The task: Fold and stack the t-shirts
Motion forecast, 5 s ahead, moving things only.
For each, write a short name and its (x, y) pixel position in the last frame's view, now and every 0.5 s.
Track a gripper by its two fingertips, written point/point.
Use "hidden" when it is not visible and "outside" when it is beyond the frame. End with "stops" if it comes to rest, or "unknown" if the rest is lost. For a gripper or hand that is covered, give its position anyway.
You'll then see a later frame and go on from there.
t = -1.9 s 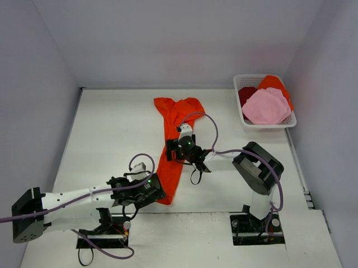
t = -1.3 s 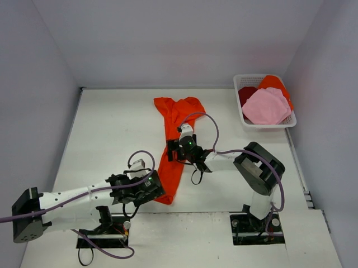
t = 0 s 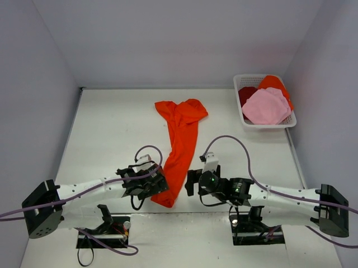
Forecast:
orange t-shirt: (180, 147) (180, 147) (180, 147) (180, 147) (180, 147) (180, 146) (182, 141) (183, 136) (182, 131) (181, 130) (181, 128)
robot's left gripper: (152, 193)/(167, 188) (150, 197)/(160, 193) (153, 197)/(163, 194) (158, 197)/(163, 195) (160, 198)/(160, 197) (161, 193)/(161, 193) (170, 186)/(170, 186) (174, 176)/(174, 176) (169, 157)/(169, 157) (172, 152)/(172, 152) (173, 141)/(173, 141)
robot's right gripper: (186, 187)/(203, 183) (186, 195)/(203, 191) (188, 193)/(205, 190) (188, 194)/(206, 191) (188, 195)/(206, 191) (188, 191)/(206, 189) (190, 190)/(208, 187) (193, 186)/(212, 185) (194, 186)/(212, 185) (193, 184)/(211, 183) (193, 183)/(212, 182)

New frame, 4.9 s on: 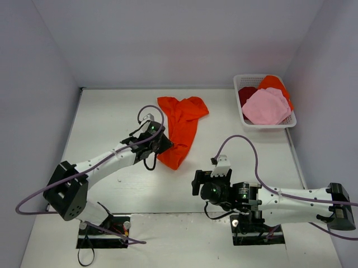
robot's left gripper: (172, 143)/(172, 143) (179, 136)/(179, 136) (178, 135)/(178, 135) (180, 133)/(180, 133) (175, 134)/(187, 125) (161, 139)/(174, 130) (153, 160)/(166, 151) (159, 161)/(172, 152) (161, 161)/(174, 153) (167, 158)/(177, 151) (169, 156)/(174, 153)
robot's right gripper: (193, 183)/(212, 182) (193, 183)/(212, 182) (194, 183)/(212, 182) (194, 183)/(212, 182) (194, 183)/(212, 182) (193, 184)/(211, 183) (188, 172)/(207, 171) (188, 166)/(208, 164) stops

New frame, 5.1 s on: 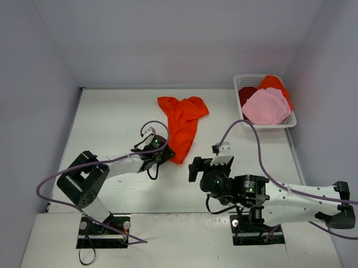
orange t-shirt: (182, 125) (182, 125) (183, 118) (183, 116) (183, 114) (182, 111) (182, 110) (184, 107) stops
robot's left gripper: (170, 156)/(174, 153) (172, 153)/(173, 153) (174, 139)/(174, 139) (175, 124)/(175, 124) (175, 125)/(176, 125) (174, 116)/(174, 115) (175, 115)/(175, 114) (176, 105)/(177, 105) (180, 92)/(180, 91) (181, 100)/(181, 99) (181, 94)/(181, 93)

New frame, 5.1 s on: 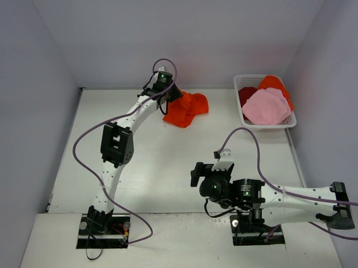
orange t-shirt: (184, 107) (185, 106) (185, 104) (185, 104) (185, 104) (185, 104) (185, 104) (185, 104) (184, 106) (180, 116) (178, 131)
robot's left gripper: (182, 94)/(182, 94) (185, 93)/(185, 93) (185, 90)/(185, 90) (181, 97)/(192, 90) (178, 95)/(190, 88) (184, 102)/(195, 96) (186, 93)/(198, 87) (188, 96)/(199, 90) (186, 101)/(196, 94) (182, 114)/(191, 105) (184, 140)/(192, 131)
robot's right gripper: (192, 173)/(211, 172) (193, 174)/(212, 174) (192, 175)/(211, 175) (191, 175)/(210, 176) (183, 161)/(203, 161) (196, 143)/(217, 145) (196, 146)/(217, 147) (190, 151)/(211, 152) (185, 156)/(206, 156) (181, 163)/(201, 161) (178, 170)/(199, 166)

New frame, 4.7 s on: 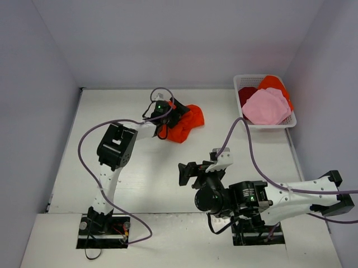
orange t-shirt: (178, 121) (177, 136) (176, 152) (175, 161) (175, 161) (175, 161) (176, 160) (178, 157) (171, 155) stops
robot's left gripper: (182, 120)/(190, 111) (183, 148)/(192, 139) (176, 155)/(187, 146) (178, 134)/(191, 126) (173, 147)/(186, 138) (176, 148)/(188, 139) (184, 151)/(195, 142) (185, 149)/(196, 140) (168, 151)/(178, 140) (167, 147)/(177, 136) (162, 139)/(172, 128)
robot's right gripper: (180, 164)/(201, 162) (178, 172)/(199, 168) (173, 175)/(195, 170) (173, 175)/(195, 170) (174, 175)/(195, 170) (174, 176)/(195, 171) (174, 177)/(195, 172) (174, 178)/(195, 173) (172, 180)/(193, 174) stops

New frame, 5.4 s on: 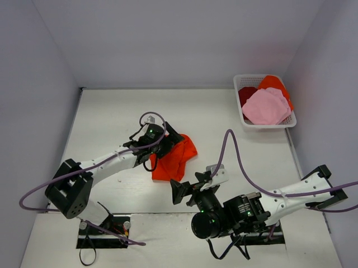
orange t-shirt: (169, 154) (169, 154) (169, 153) (168, 150) (164, 149) stops
robot's left gripper: (172, 148)/(183, 138) (174, 147)/(185, 137) (174, 145)/(185, 135) (173, 143)/(184, 133) (167, 142)/(177, 131) (159, 141)/(171, 131) (140, 128)/(155, 120) (125, 133)/(142, 125) (130, 134)/(147, 128) (134, 137)/(151, 131) (140, 148)/(156, 142)
robot's right gripper: (172, 180)/(193, 174) (173, 180)/(194, 174) (176, 180)/(197, 175) (176, 180)/(197, 175) (176, 181)/(197, 176) (177, 174)/(198, 170) (177, 152)/(200, 151) (177, 134)/(197, 132) (193, 116)/(212, 115) (194, 127)/(213, 126) (196, 130)/(215, 129)

